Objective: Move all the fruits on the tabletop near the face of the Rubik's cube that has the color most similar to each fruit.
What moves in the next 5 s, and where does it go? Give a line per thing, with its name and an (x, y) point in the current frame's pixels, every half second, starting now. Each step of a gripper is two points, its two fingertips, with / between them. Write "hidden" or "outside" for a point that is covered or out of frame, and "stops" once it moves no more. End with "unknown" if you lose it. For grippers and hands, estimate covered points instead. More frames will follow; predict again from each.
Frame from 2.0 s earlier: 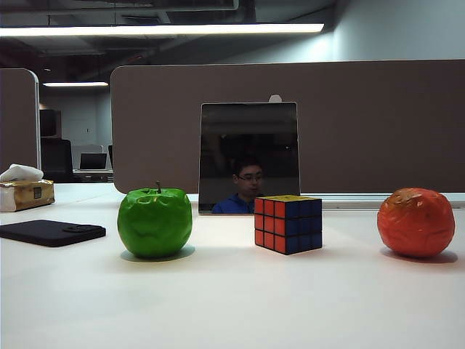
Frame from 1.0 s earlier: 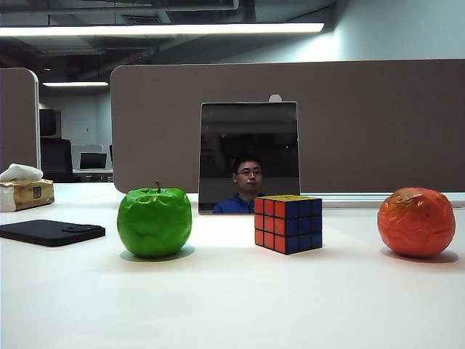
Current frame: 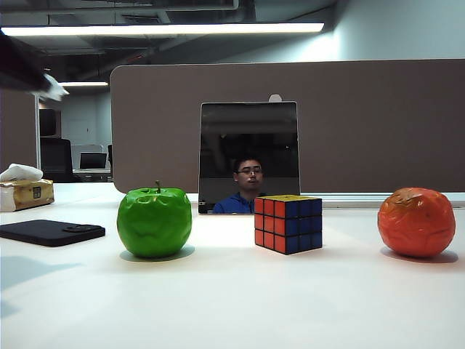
green apple: (155, 222) (155, 222) (155, 222) (155, 222) (155, 222) (155, 222) (155, 222) (155, 222) (159, 221) (173, 216) (192, 213)
robot's left gripper: (50, 90)/(50, 90) (101, 90)/(101, 90) (109, 145)/(109, 145) (92, 204)/(92, 204) (83, 228)/(83, 228) (87, 233)/(87, 233) (93, 238)/(93, 238) (115, 229)/(115, 229) (140, 239)/(140, 239) (147, 238)/(147, 238) (163, 220)/(163, 220)

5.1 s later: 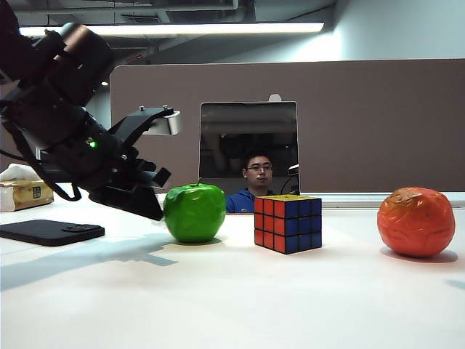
green apple: (195, 212) (215, 212) (233, 212) (242, 212) (244, 212) (246, 211) (251, 211) stops
robot's left gripper: (166, 219)/(166, 219) (189, 212)/(189, 212) (210, 214)/(210, 214) (213, 212)/(213, 212) (206, 230)/(206, 230) (220, 212)/(220, 212) (212, 182)/(212, 182) (181, 130)/(181, 130) (179, 145)/(179, 145) (211, 147)/(211, 147) (209, 151)/(209, 151)
robot's right gripper: outside outside outside outside (435, 4)/(435, 4) (436, 5)/(436, 5) outside outside outside outside outside

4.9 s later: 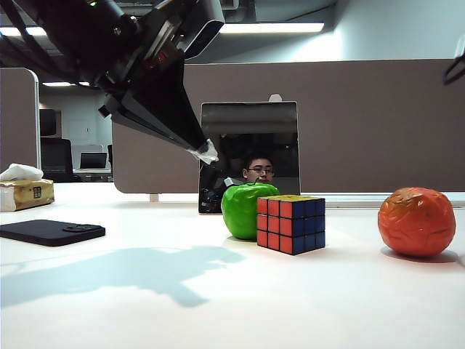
wrinkled orange fruit: (416, 222) (416, 222) (416, 222) (416, 222) (416, 222) (411, 223) (382, 224) (342, 228) (322, 231) (315, 232) (300, 234)
robot's left gripper: (209, 151)/(209, 151) (209, 151)/(209, 151) (208, 152)/(208, 152) (208, 152)/(208, 152) (208, 152)/(208, 152) (190, 101)/(190, 101) (194, 33)/(194, 33) (183, 29)/(183, 29) (178, 36)/(178, 36) stops
robot's right gripper: outside (449, 192)/(449, 192) (442, 194)/(442, 194) (442, 212)/(442, 212) (439, 223)/(439, 223) (434, 230)/(434, 230) (407, 235)/(407, 235) (368, 256)/(368, 256) (364, 243)/(364, 243) (345, 244)/(345, 244) (328, 253)/(328, 253)

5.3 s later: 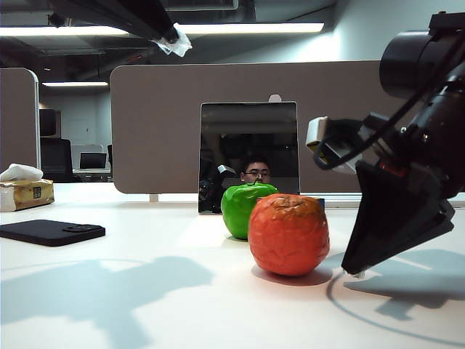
wrinkled orange fruit: (289, 235) (278, 233) (260, 229) (249, 227) stops
robot's left gripper: (176, 39)/(176, 39) (176, 41)/(176, 41) (177, 42)/(177, 42) (177, 42)/(177, 42) (175, 44)/(175, 44) (175, 44)/(175, 44) (132, 39)/(132, 39) outside outside outside outside
robot's right gripper: (346, 273)/(346, 273) (316, 232)/(316, 232) (294, 238)/(294, 238) (284, 238)/(284, 238) (265, 231)/(265, 231) (263, 226)/(263, 226) (335, 118)/(335, 118) (414, 7)/(414, 7) outside outside outside

